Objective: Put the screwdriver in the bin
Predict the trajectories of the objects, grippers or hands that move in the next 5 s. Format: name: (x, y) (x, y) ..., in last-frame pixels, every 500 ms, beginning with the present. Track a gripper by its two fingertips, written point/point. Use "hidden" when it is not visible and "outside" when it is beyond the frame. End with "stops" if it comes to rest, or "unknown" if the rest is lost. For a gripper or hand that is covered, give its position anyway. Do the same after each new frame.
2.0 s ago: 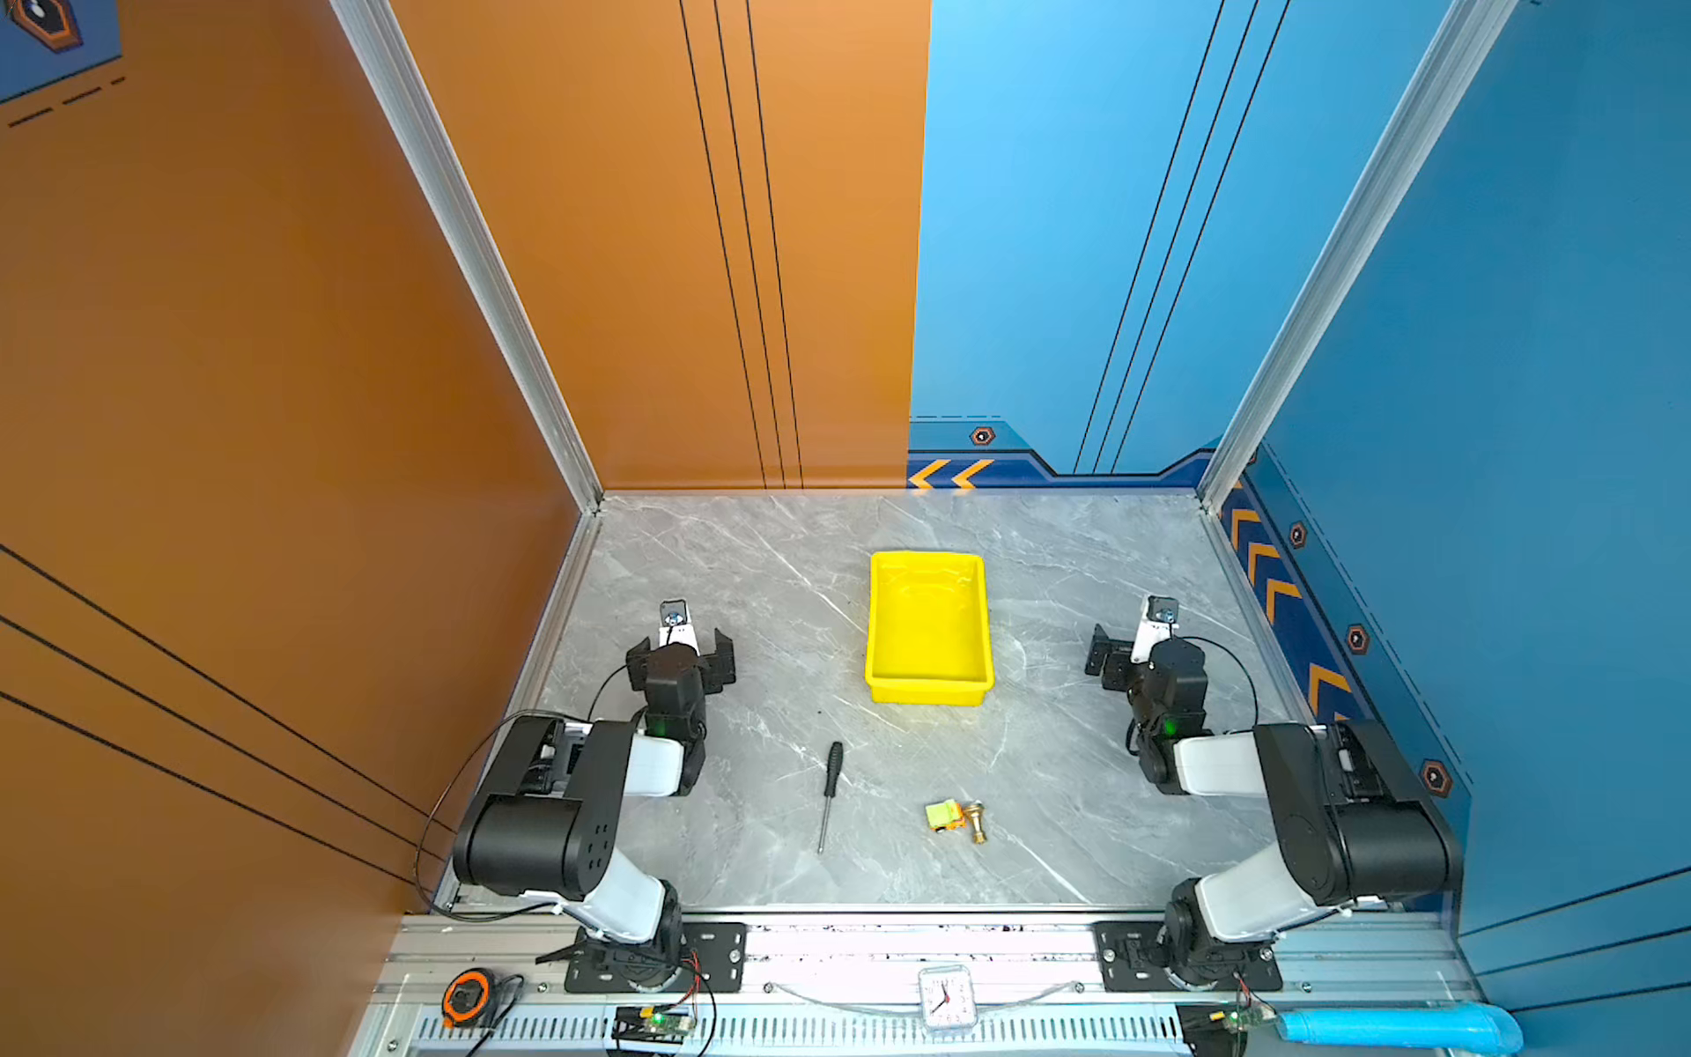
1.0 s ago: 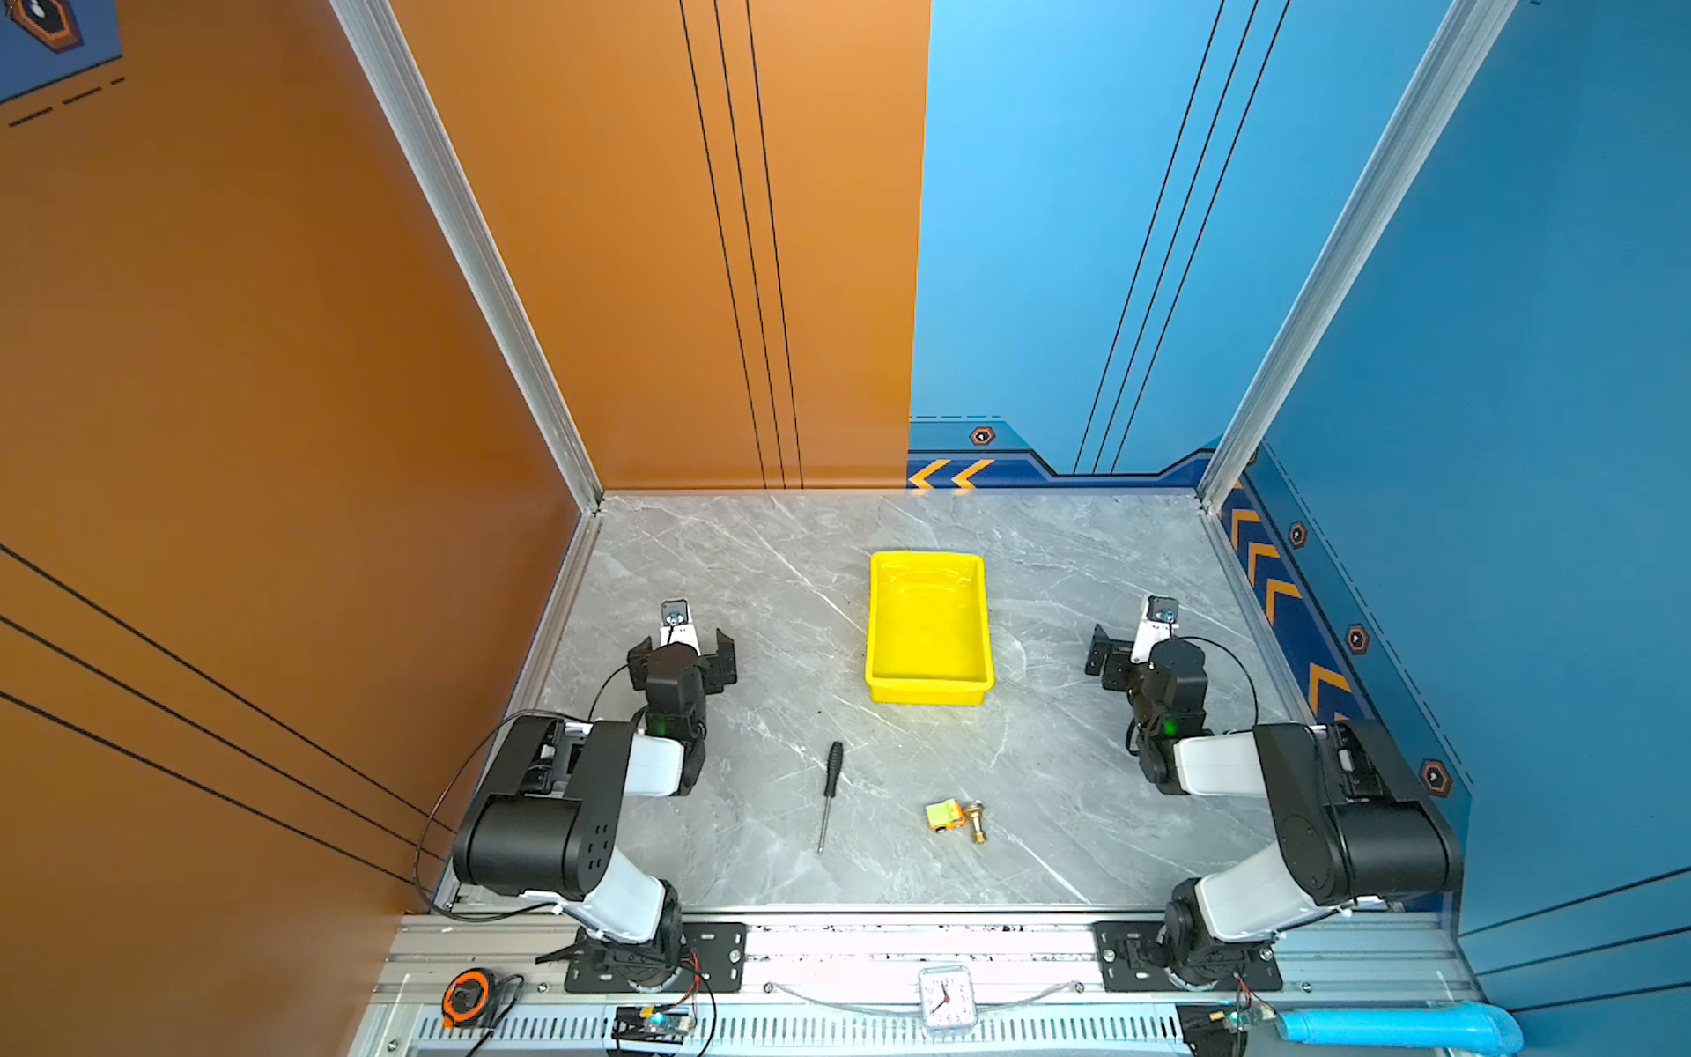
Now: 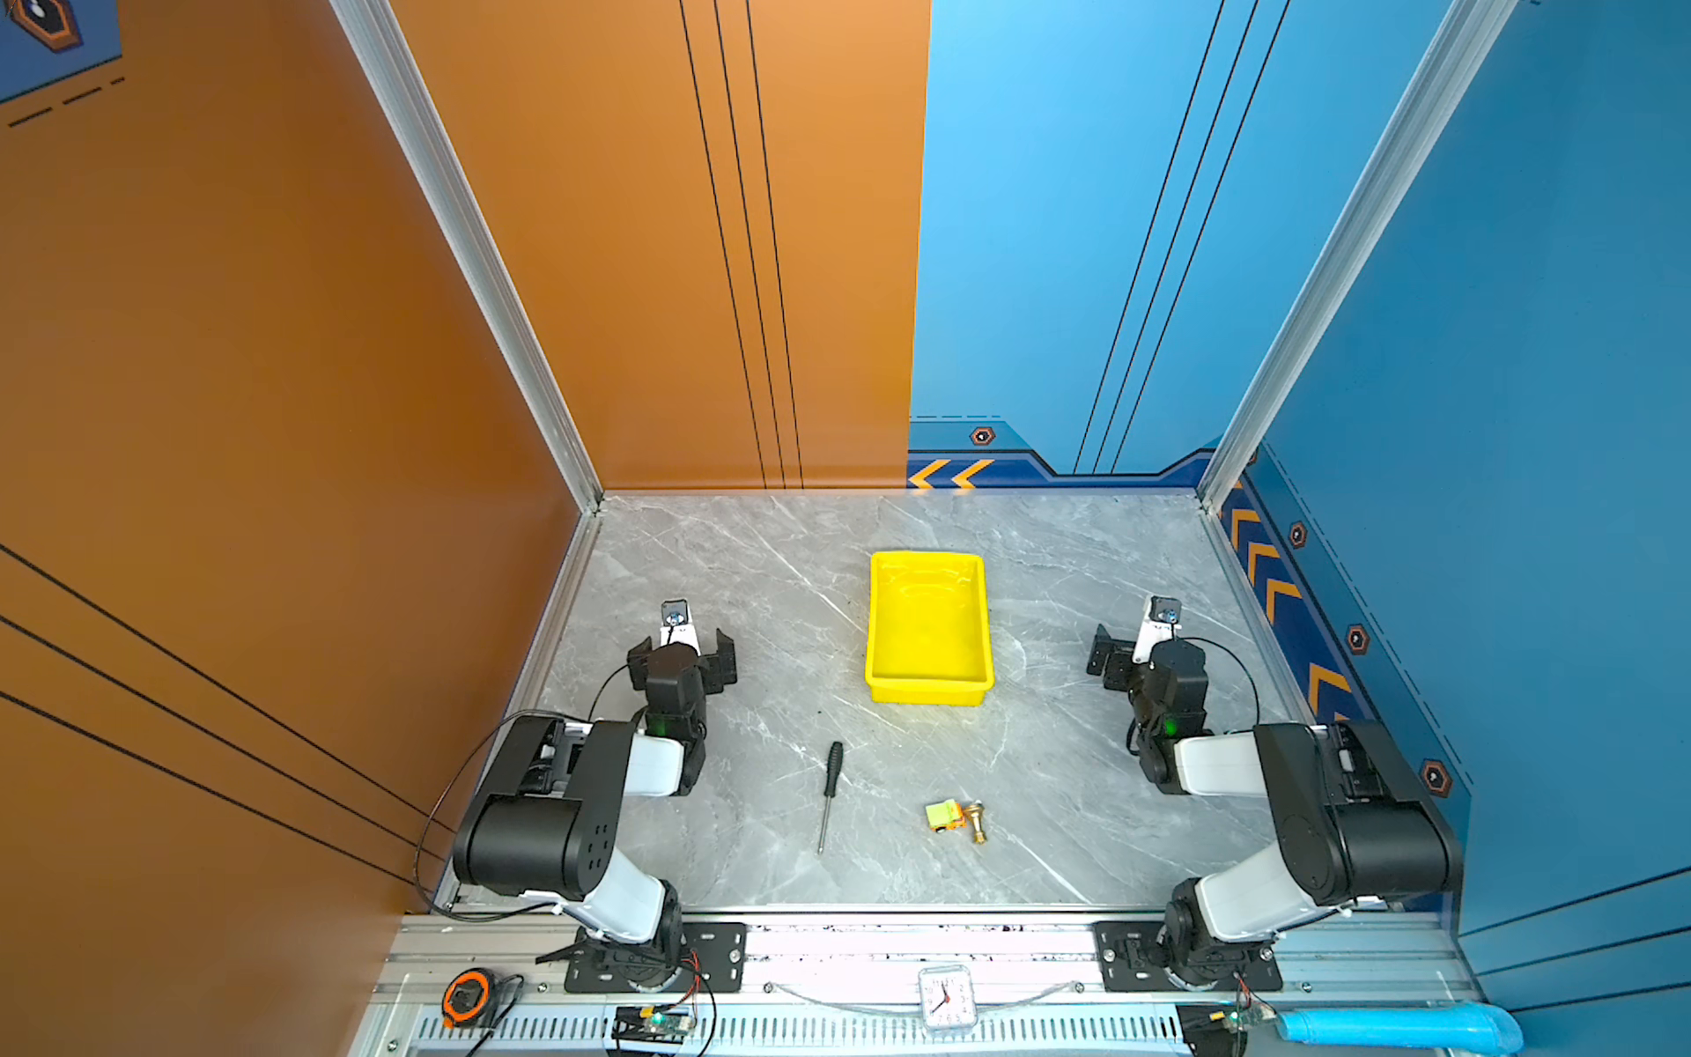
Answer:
black-handled screwdriver: (830, 790) (830, 790) (830, 790) (830, 790) (830, 790) (830, 790) (832, 790) (830, 786) (826, 727) (856, 650) (914, 600)
left gripper: (645, 637)/(719, 629) (637, 610)/(716, 602) (719, 626)/(801, 629) (782, 718)/(851, 722) (803, 752)/(855, 754) (816, 764)/(851, 767) (825, 766)/(847, 769) (825, 762)/(843, 765) (819, 703)/(837, 706) (848, 626)/(867, 629) (906, 579)/(925, 579)
right gripper: (1099, 626)/(1171, 637) (1110, 616)/(1186, 632) (1091, 610)/(1176, 629) (1013, 691)/(1092, 690) (975, 748)/(1054, 735) (968, 779)/(1061, 752) (973, 774)/(1073, 749) (979, 765)/(1082, 746) (988, 732)/(1093, 719) (1007, 687)/(1091, 684) (1007, 674)/(1086, 666)

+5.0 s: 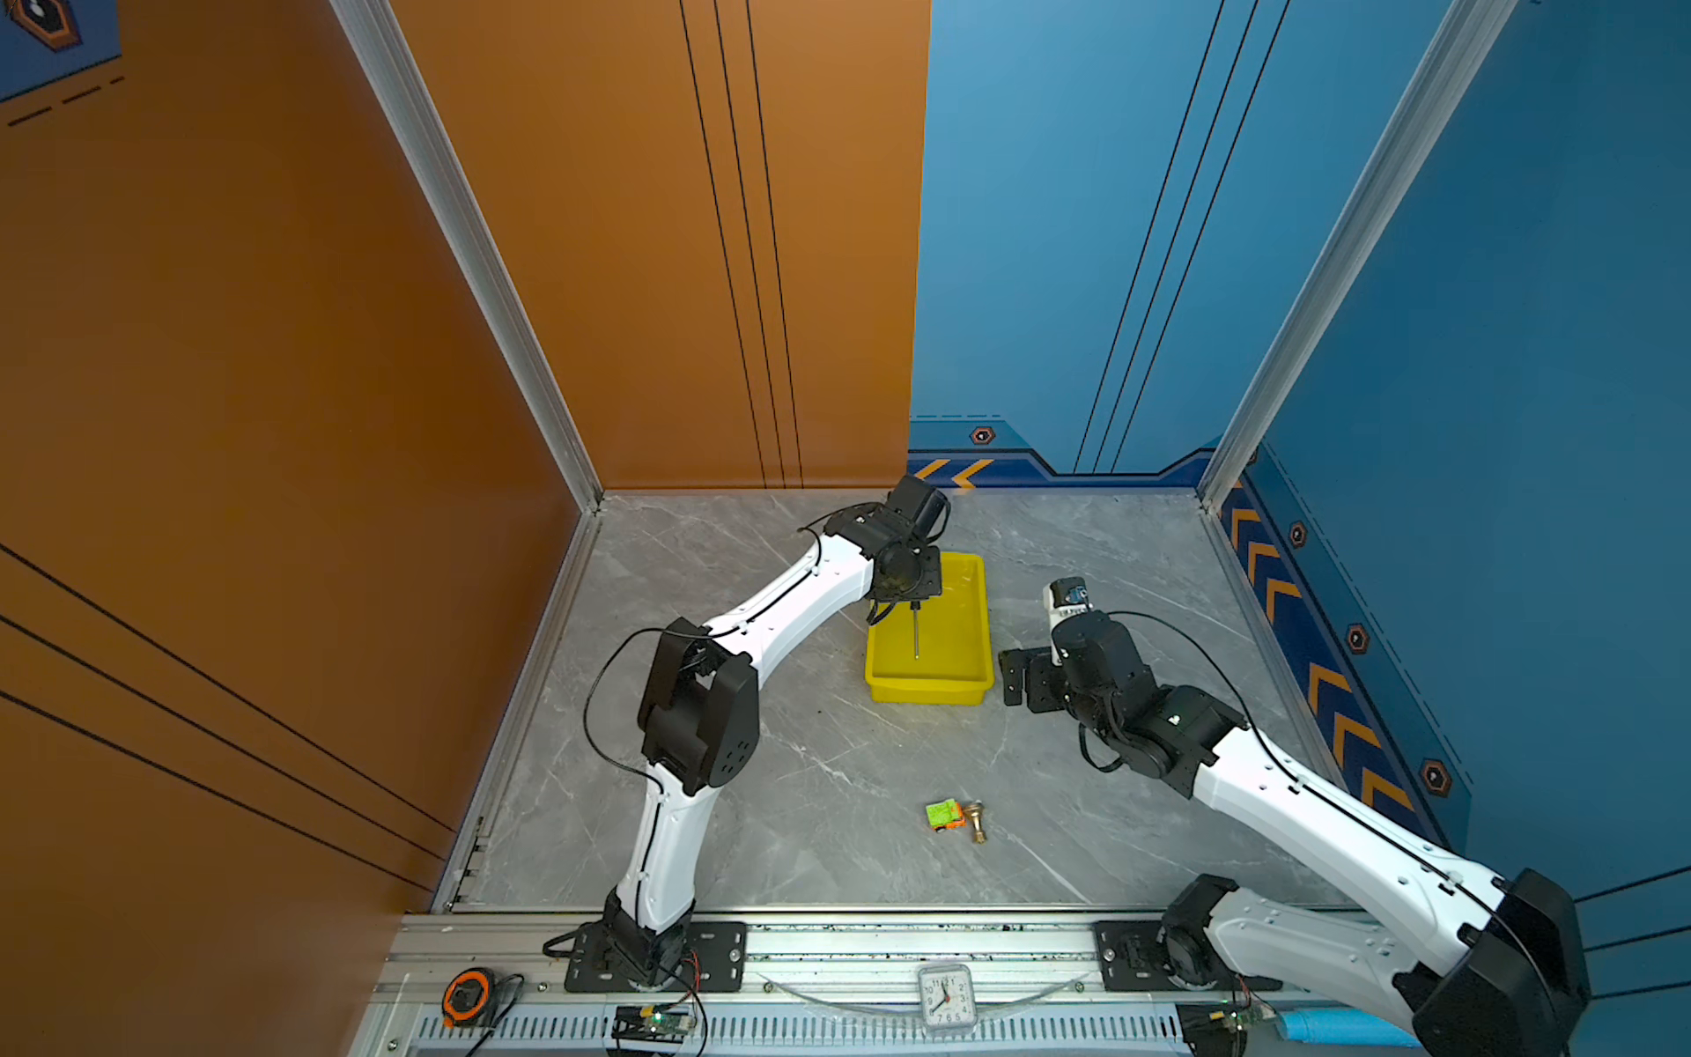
black-handled screwdriver: (914, 600) (935, 613) (934, 618) (930, 626) stops
left gripper: (906, 579)/(925, 579) (927, 595)/(946, 595) (926, 601)/(944, 601) (922, 610)/(941, 610) (917, 616)/(935, 616) (914, 618)/(933, 618) (913, 618)/(934, 618) (912, 618)/(938, 618) (896, 599)/(947, 599) (864, 592)/(933, 595) (750, 658)/(827, 661)
right gripper: (1007, 674)/(1086, 666) (1012, 661)/(1091, 655) (1010, 662)/(1090, 657) (1009, 663)/(1089, 658) (1009, 666)/(1089, 661) (1009, 666)/(1089, 661) (1016, 660)/(1096, 655) (1020, 658)/(1099, 655) (1022, 656)/(1101, 653) (1038, 642)/(1118, 647) (1073, 655)/(1155, 669)

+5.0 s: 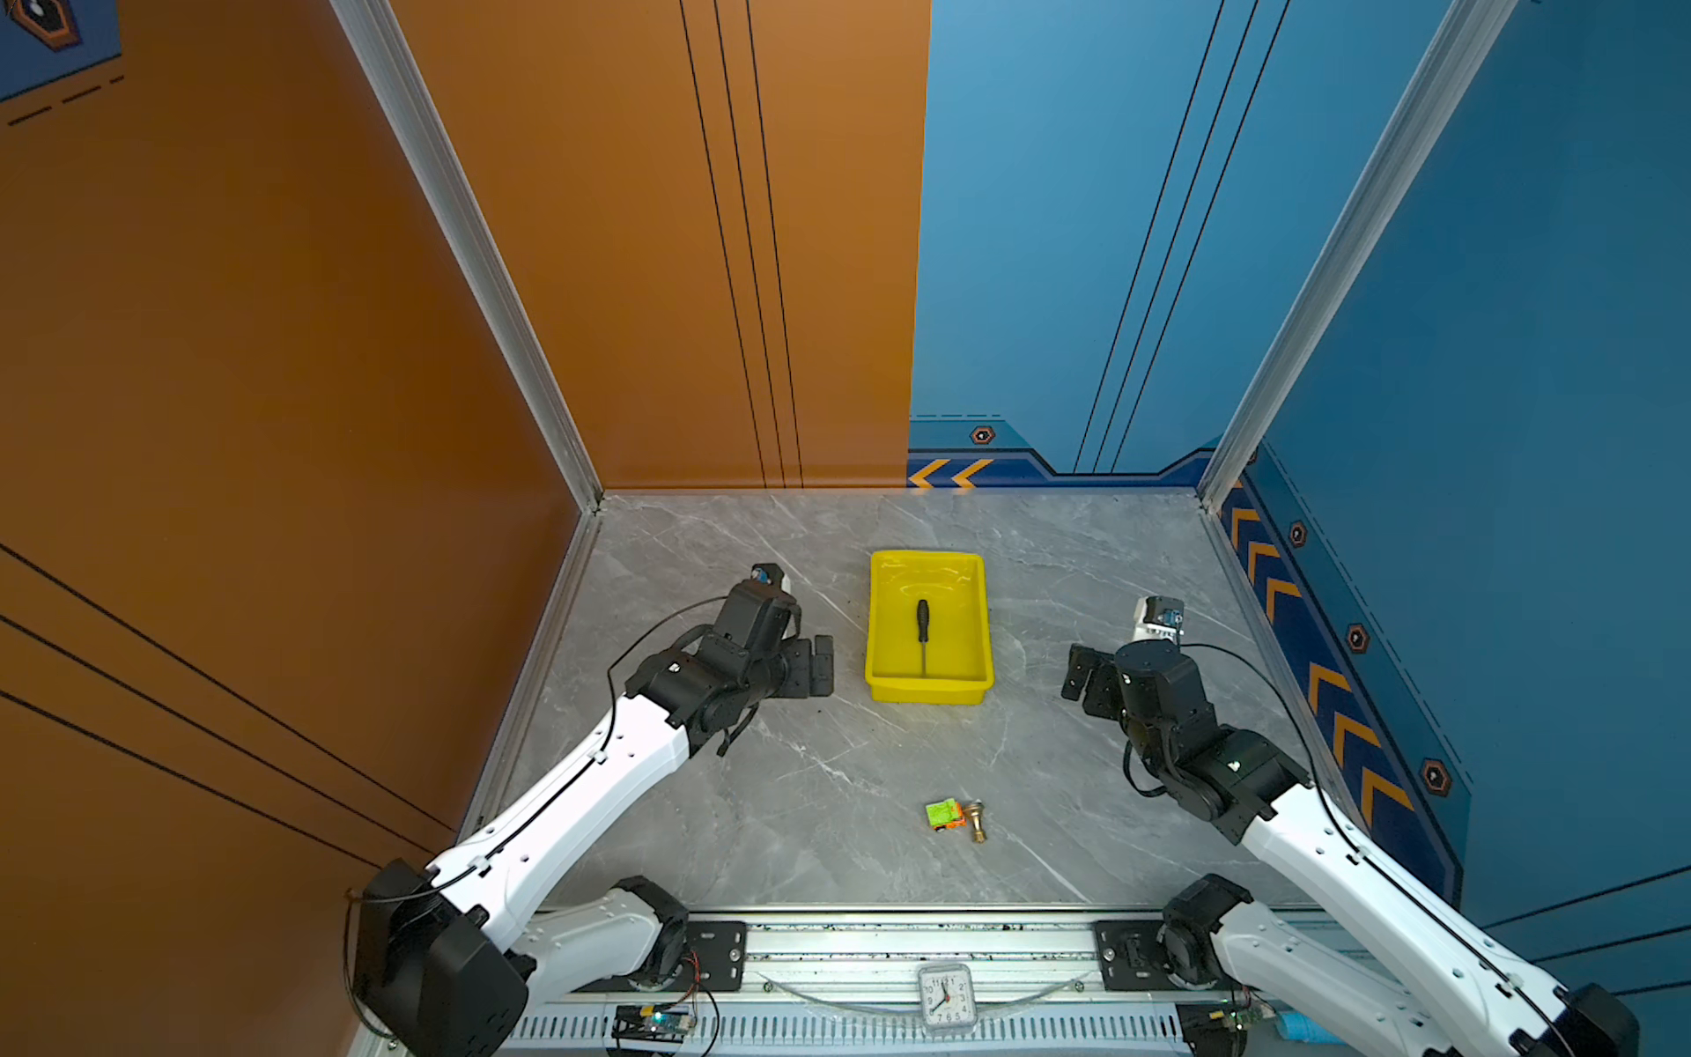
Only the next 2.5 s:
left gripper: (750, 658)/(827, 661) (661, 682)/(743, 679) (633, 696)/(715, 687) (636, 674)/(712, 663) (644, 645)/(715, 636) (645, 637)/(718, 629)
right gripper: (1073, 655)/(1155, 669) (1112, 666)/(1192, 684) (1118, 676)/(1196, 690) (1110, 663)/(1185, 672) (1097, 643)/(1170, 653) (1100, 627)/(1170, 640)

